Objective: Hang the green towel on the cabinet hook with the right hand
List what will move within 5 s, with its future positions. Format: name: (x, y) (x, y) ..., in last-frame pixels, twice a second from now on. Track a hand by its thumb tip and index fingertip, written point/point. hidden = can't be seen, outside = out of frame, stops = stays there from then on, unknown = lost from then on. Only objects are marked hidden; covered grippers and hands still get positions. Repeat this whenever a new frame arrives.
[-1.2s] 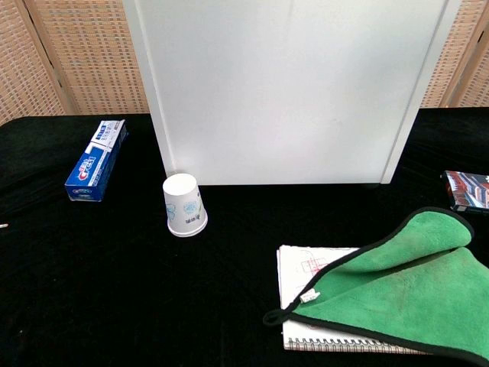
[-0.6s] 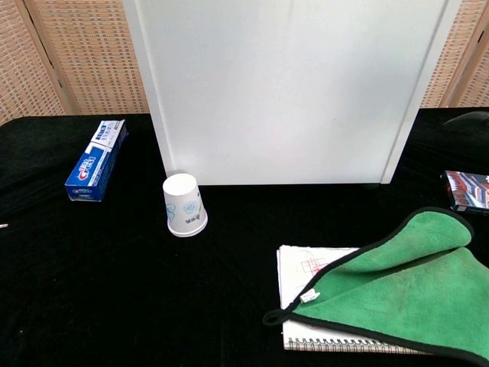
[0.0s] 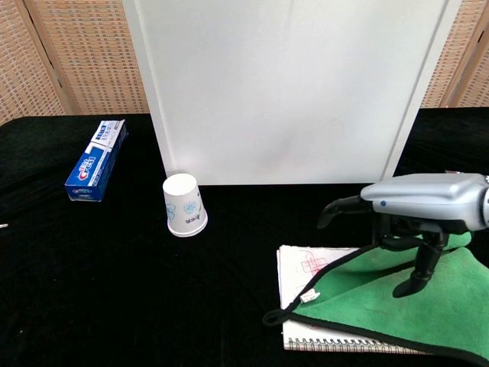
green towel with black trim: (410, 292) (410, 292) (414, 292) (419, 286) (405, 245) (391, 166) (392, 135) (387, 132) (377, 128) (370, 127) (364, 125)
five-fingered robot hand: (394, 294)/(319, 226) (375, 320)/(309, 261) (375, 327)/(325, 279) (371, 308)/(352, 281) (369, 230)/(360, 202) (388, 107)/(393, 71) (395, 66)/(408, 28) (382, 64)/(397, 27) (369, 62)/(384, 25) (360, 58)/(376, 21) (353, 52)/(369, 15)

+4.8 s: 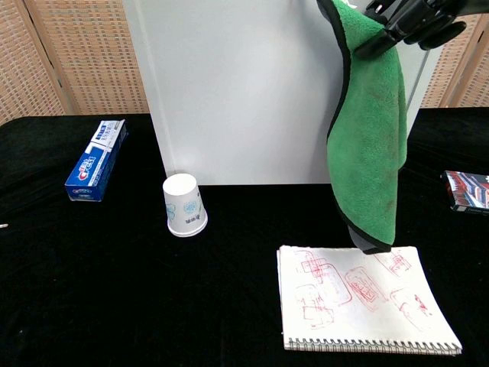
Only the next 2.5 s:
green towel with black trim: (367, 125) (361, 126) (361, 133) (319, 144) stops
five-fingered robot hand: (356, 54)/(372, 16) (351, 53)/(366, 18) (355, 68)/(364, 34) (358, 81)/(358, 51) (396, 86)/(393, 54) outside

